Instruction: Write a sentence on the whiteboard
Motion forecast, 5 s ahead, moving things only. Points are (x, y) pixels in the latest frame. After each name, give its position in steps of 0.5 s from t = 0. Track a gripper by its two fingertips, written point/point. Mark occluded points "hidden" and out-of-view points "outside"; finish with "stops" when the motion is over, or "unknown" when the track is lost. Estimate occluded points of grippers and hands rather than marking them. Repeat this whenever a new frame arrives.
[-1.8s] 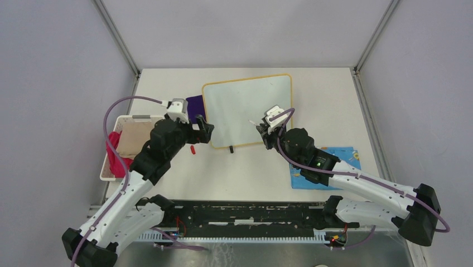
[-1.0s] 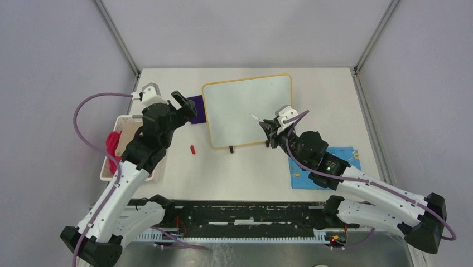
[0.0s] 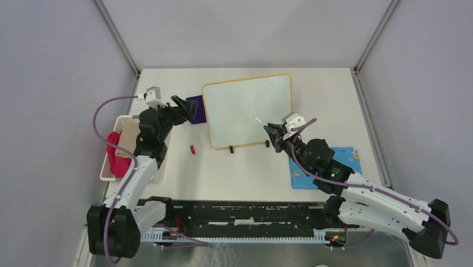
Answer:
white marker with red tip: (264, 124) (264, 125) (263, 126) (263, 126) (262, 126) (262, 126) (262, 126) (261, 126) (259, 127) (254, 126) (242, 121)
robot's left gripper: (181, 107)/(196, 102) (192, 113)/(206, 111) (202, 117)/(211, 117) (208, 125)/(215, 125) (213, 125)/(217, 126) (215, 128)/(219, 129) (216, 130)/(218, 131) stops
robot's right gripper: (265, 125)/(267, 124) (264, 126)/(266, 124) (264, 126)/(266, 125) (263, 126)/(265, 125) (263, 126)/(265, 124) (263, 126)/(265, 124) (262, 126)/(264, 125) (261, 126)/(263, 125) (259, 126)/(261, 125) (255, 126)/(256, 125) (242, 120)/(243, 119)

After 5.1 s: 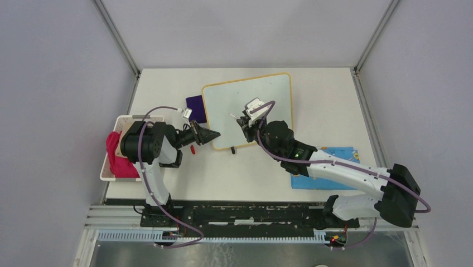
white marker with red tip: (239, 120) (226, 111) (221, 106) (221, 106) (225, 104) (231, 105) (228, 107) (227, 109) (230, 116) (234, 117) (234, 111)
robot's right gripper: (238, 118)/(240, 117) (226, 109)/(227, 107) (221, 103)/(222, 102) (220, 104)/(221, 103) (223, 102)/(224, 101) (234, 101)/(235, 100) (228, 104)/(230, 103) (228, 107)/(229, 106) (230, 112)/(231, 111) (233, 115)/(234, 114) (234, 108)/(235, 107)

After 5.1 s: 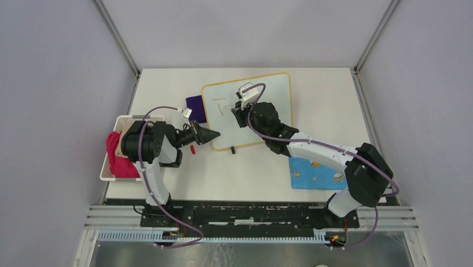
white marker with red tip: (234, 110) (236, 114) (239, 113) (237, 110) (240, 109) (243, 108) (242, 103) (242, 107) (245, 115) (248, 112) (250, 110)
robot's right gripper: (234, 108)/(236, 107) (235, 112)/(237, 111) (239, 111)/(241, 110) (238, 108)/(240, 107) (234, 109)/(235, 108) (244, 104)/(246, 103) (242, 100)/(244, 100) (242, 103)/(243, 102) (244, 113)/(246, 112) (249, 112)/(250, 111) (251, 108)/(253, 107)

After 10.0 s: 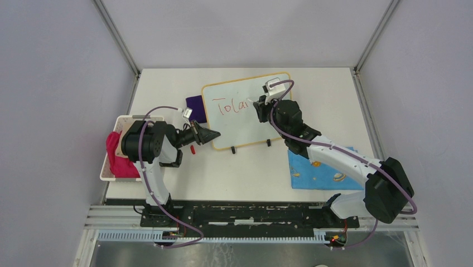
white marker with red tip: (256, 104) (256, 109) (256, 115) (247, 122) (245, 109) (242, 108) (241, 108) (241, 108) (257, 105) (261, 103) (253, 106)
robot's right gripper: (256, 102)/(258, 101) (257, 104)/(258, 103) (256, 113)/(258, 113) (246, 121)/(248, 121) (245, 107)/(247, 106) (242, 107)/(244, 106) (241, 106)/(242, 105) (241, 106)/(243, 105) (260, 103)/(261, 102) (262, 100)/(263, 100) (245, 108)/(246, 107)

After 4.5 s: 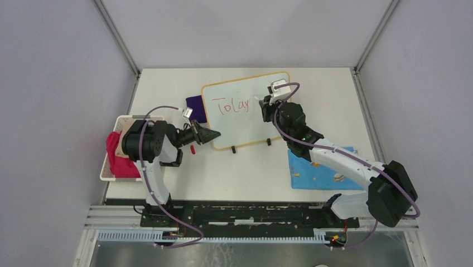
white marker with red tip: (261, 103) (253, 106) (244, 109) (242, 110) (247, 107) (252, 104) (255, 103) (258, 102) (260, 103) (267, 101) (267, 104)
robot's right gripper: (262, 100)/(263, 100) (245, 108)/(246, 107) (240, 108)/(242, 107) (240, 109)/(241, 108) (242, 107)/(244, 106) (250, 107)/(252, 106) (261, 98)/(263, 97) (260, 100)/(262, 99) (260, 102)/(262, 102) (267, 99)/(268, 98) (267, 102)/(269, 102)

